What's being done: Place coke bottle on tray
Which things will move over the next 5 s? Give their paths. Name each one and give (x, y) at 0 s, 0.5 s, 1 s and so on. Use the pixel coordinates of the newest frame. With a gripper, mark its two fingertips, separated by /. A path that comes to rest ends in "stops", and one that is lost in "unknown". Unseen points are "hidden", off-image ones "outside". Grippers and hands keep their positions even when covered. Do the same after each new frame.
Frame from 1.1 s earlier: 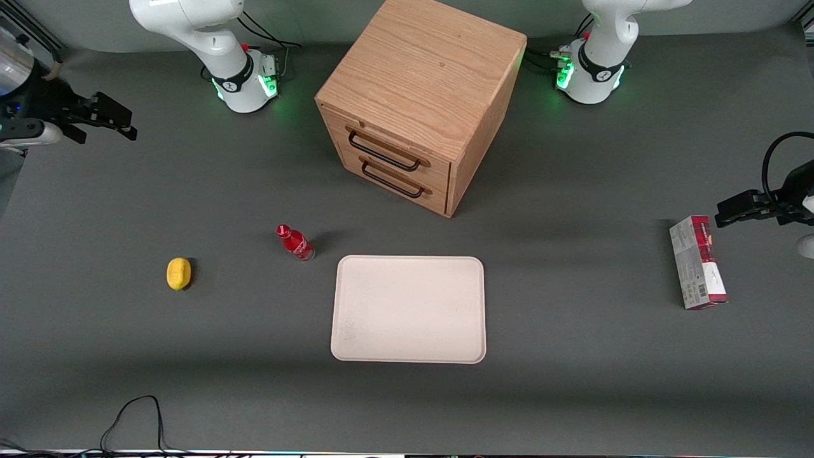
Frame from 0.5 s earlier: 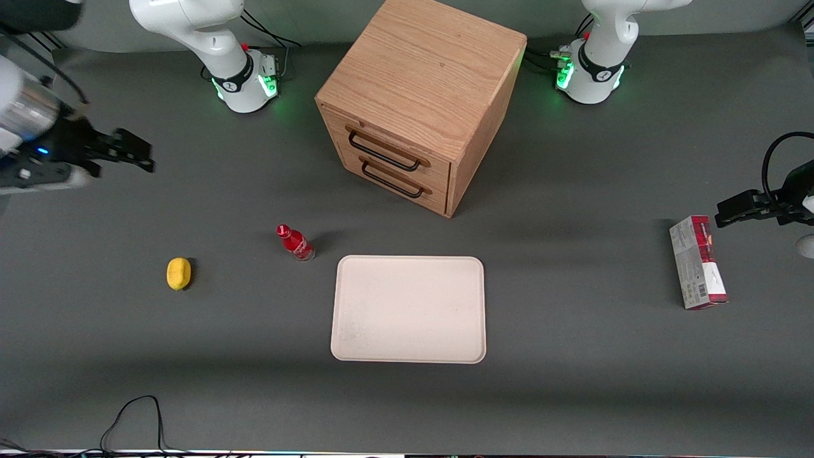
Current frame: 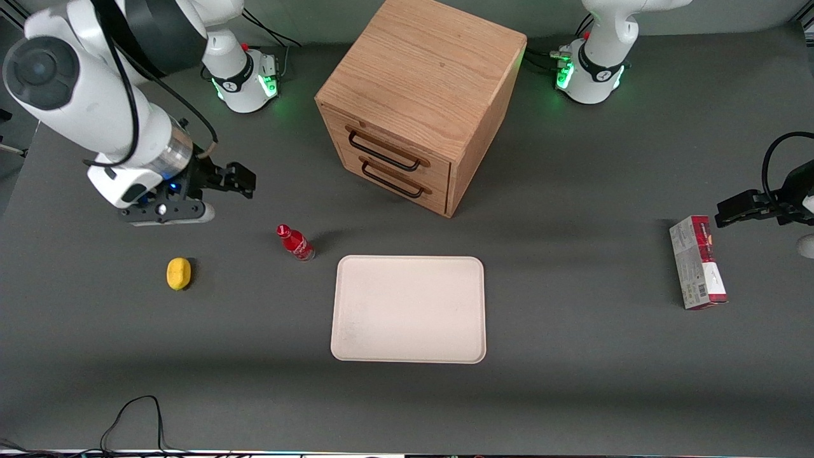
red coke bottle: (296, 243) (296, 243) (296, 243) (296, 243) (295, 245) (280, 247) (270, 259) (285, 283) (313, 310) (340, 336) (339, 337)
gripper: (202, 195)/(249, 193) (253, 232)/(291, 228) (264, 230)/(300, 227) (270, 233)/(300, 230) (280, 235)/(292, 234) (263, 234)/(276, 233) (230, 240)/(246, 239) (275, 290)/(290, 288) (312, 321)/(327, 318) (325, 326)/(339, 324) (318, 329)/(347, 324)

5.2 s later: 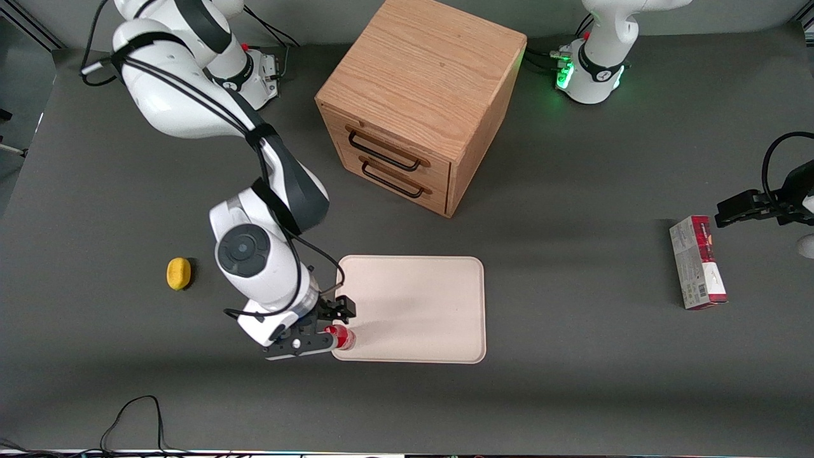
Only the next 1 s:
gripper: (304, 327)/(346, 321) (227, 273)/(272, 268) (127, 194)/(170, 193)

